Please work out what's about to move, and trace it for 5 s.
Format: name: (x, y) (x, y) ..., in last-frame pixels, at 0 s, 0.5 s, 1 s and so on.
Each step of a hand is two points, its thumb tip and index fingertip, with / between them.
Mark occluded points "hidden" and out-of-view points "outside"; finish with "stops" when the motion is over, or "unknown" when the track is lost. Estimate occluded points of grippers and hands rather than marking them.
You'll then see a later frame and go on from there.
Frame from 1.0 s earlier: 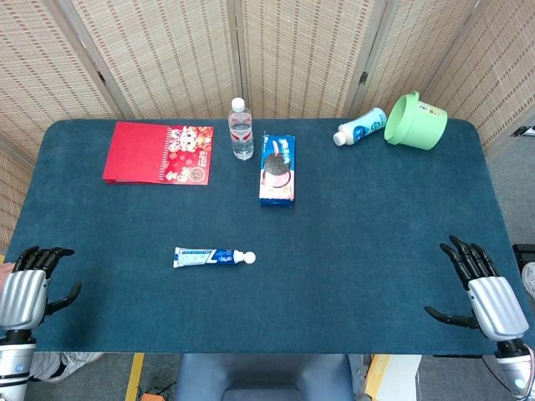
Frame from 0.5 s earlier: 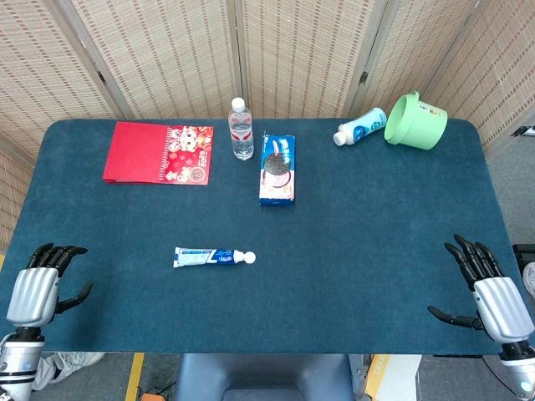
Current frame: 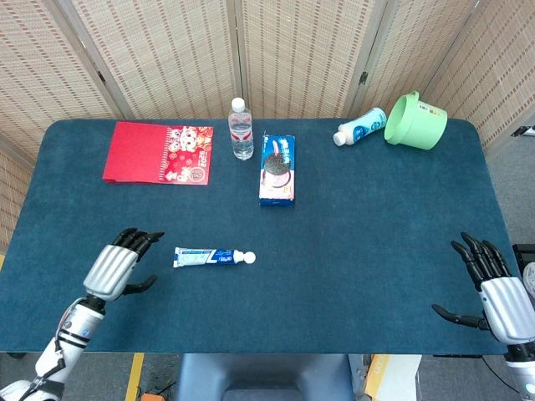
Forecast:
blue and white toothpaste tube: (212, 257) (212, 257) (212, 257) (212, 257) (212, 254) (217, 248) (239, 258) (249, 268) (253, 273) (249, 276) (246, 270)
left robot hand: (155, 277)/(164, 233) (187, 272)/(199, 233) (201, 273)/(211, 242) (207, 269)/(215, 247) (206, 264)/(214, 246) (208, 257)/(215, 238) (227, 266)/(236, 247) (238, 275)/(248, 257) (243, 280)/(252, 261) (239, 282)/(249, 264) (238, 277)/(247, 258)
right robot hand: (432, 306)/(451, 241) (436, 305)/(456, 241) (436, 304)/(458, 241) (439, 307)/(462, 242) (440, 306)/(463, 242) (429, 304)/(447, 240) (378, 294)/(371, 231) (330, 286)/(311, 227) (297, 282)/(271, 227) (291, 279)/(264, 224) (283, 293)/(260, 231)

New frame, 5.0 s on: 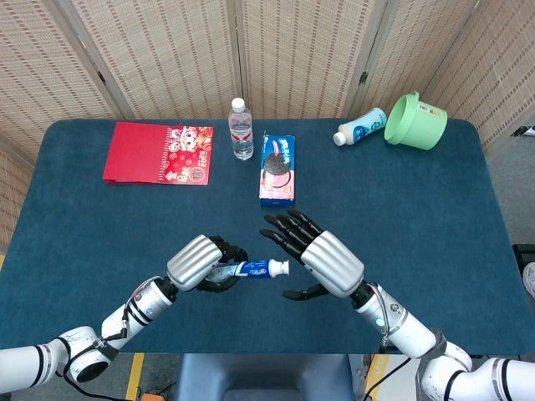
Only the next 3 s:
blue and white toothpaste tube: (246, 270) (246, 265) (247, 262) (246, 260) (241, 258) (237, 257) (221, 260)
left robot hand: (238, 277)/(247, 258) (239, 272)/(247, 254) (241, 270)/(249, 250) (243, 268)/(249, 248) (237, 266)/(246, 246) (232, 265)/(239, 247) (214, 268)/(224, 249)
right robot hand: (283, 293)/(260, 231) (280, 294)/(259, 230) (267, 294)/(247, 229) (254, 292)/(232, 226) (252, 295)/(232, 231) (265, 296)/(244, 229) (304, 284)/(290, 215)

